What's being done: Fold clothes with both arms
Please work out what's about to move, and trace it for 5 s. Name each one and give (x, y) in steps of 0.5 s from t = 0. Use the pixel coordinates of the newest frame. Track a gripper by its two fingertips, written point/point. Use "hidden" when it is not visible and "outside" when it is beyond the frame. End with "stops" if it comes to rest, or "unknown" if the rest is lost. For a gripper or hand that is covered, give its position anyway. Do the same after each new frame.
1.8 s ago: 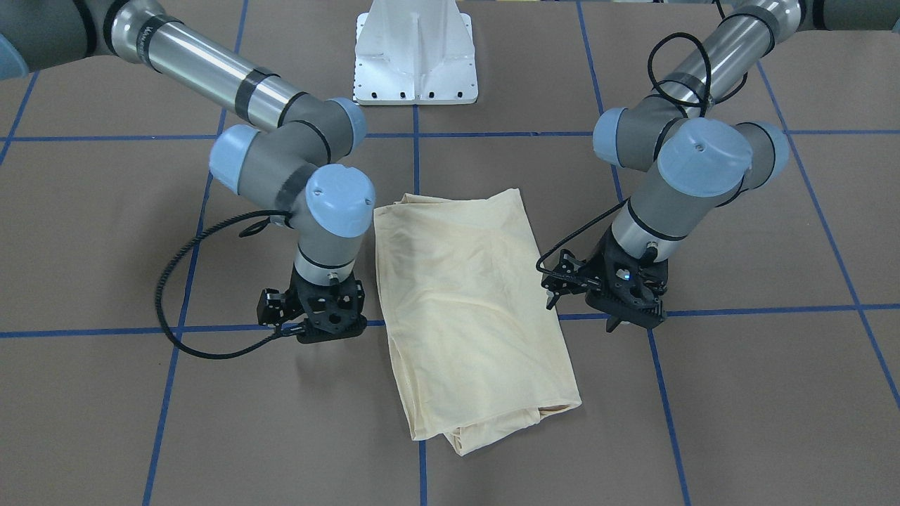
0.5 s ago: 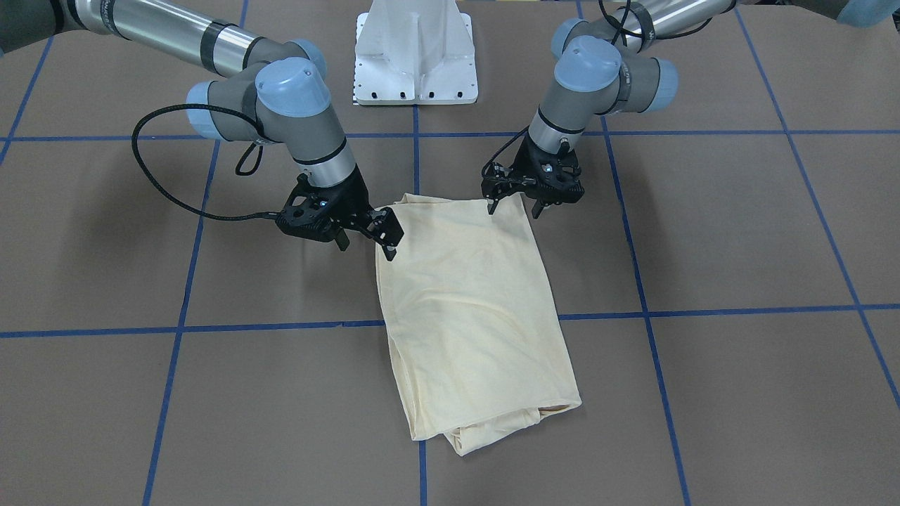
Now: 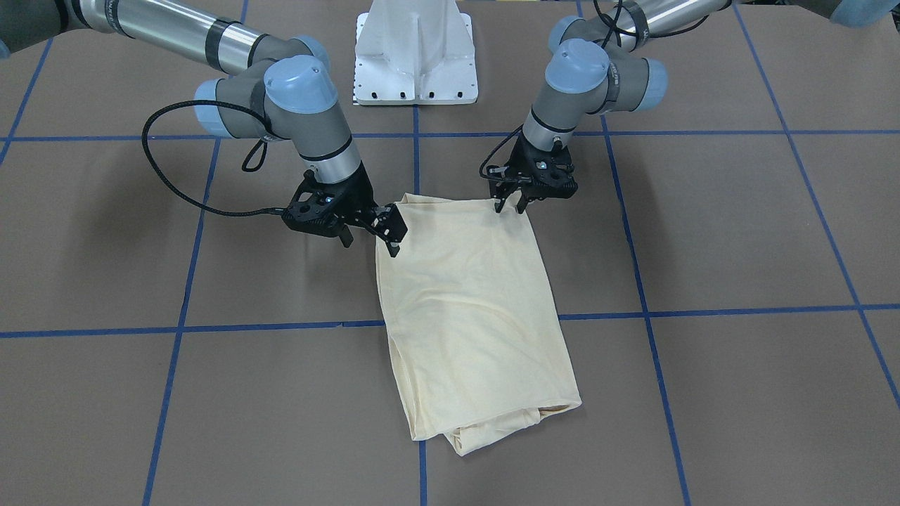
cream cloth garment: (471, 319) (471, 319) (471, 319) (471, 319) (471, 319) (471, 319) (471, 319) (471, 319) (471, 319) (464, 302) (441, 250)
robot's left gripper: (519, 212)/(499, 210) (530, 210)/(501, 208) (531, 204)/(502, 203) (520, 201)/(502, 200) (513, 202)/(512, 202) (512, 201)/(511, 201) (510, 198)/(509, 198) (511, 197)/(510, 197) (511, 197)/(511, 197) (508, 195)/(507, 195) (492, 161)/(492, 161)
robot's right gripper: (395, 255)/(352, 246) (397, 253)/(354, 244) (399, 251)/(356, 243) (398, 252)/(355, 243) (399, 250)/(356, 241) (401, 215)/(365, 197) (408, 210)/(379, 192) (421, 221)/(397, 206) (419, 218)/(403, 208) (412, 212)/(410, 211) (388, 161)/(387, 160)

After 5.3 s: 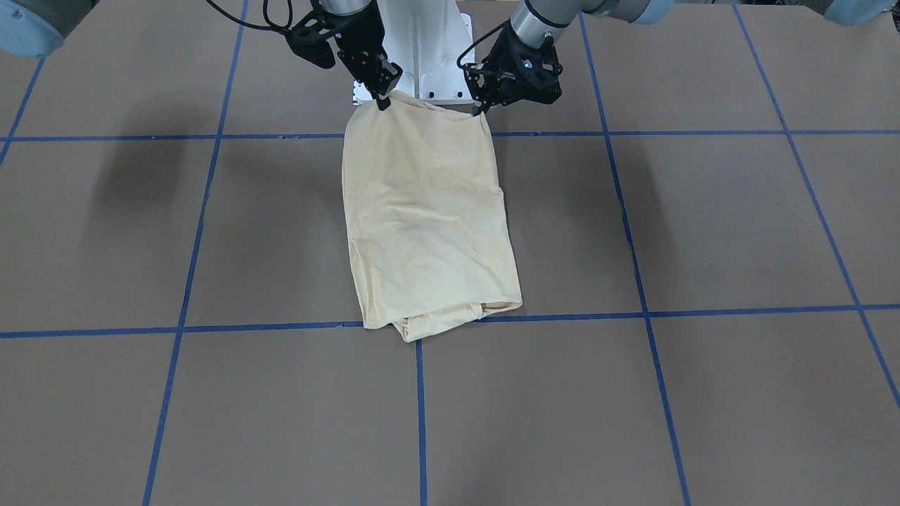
cream cloth garment: (427, 219) (427, 230) (428, 241) (428, 249) (429, 256) stops
robot's left gripper: (479, 119)/(478, 118) (478, 96)/(477, 96) (487, 181)/(486, 181) (501, 232)/(499, 232) (508, 263)/(505, 263) (537, 269)/(490, 264) (576, 270)/(522, 258) (733, 284)/(672, 263) outside/(843, 241) outside outside
robot's right gripper: (385, 110)/(383, 109) (370, 123)/(368, 122) (382, 214)/(380, 213) (384, 258)/(381, 257) (388, 287)/(376, 281) (403, 291)/(359, 271) (368, 293)/(320, 275) (160, 297)/(98, 290) outside outside outside

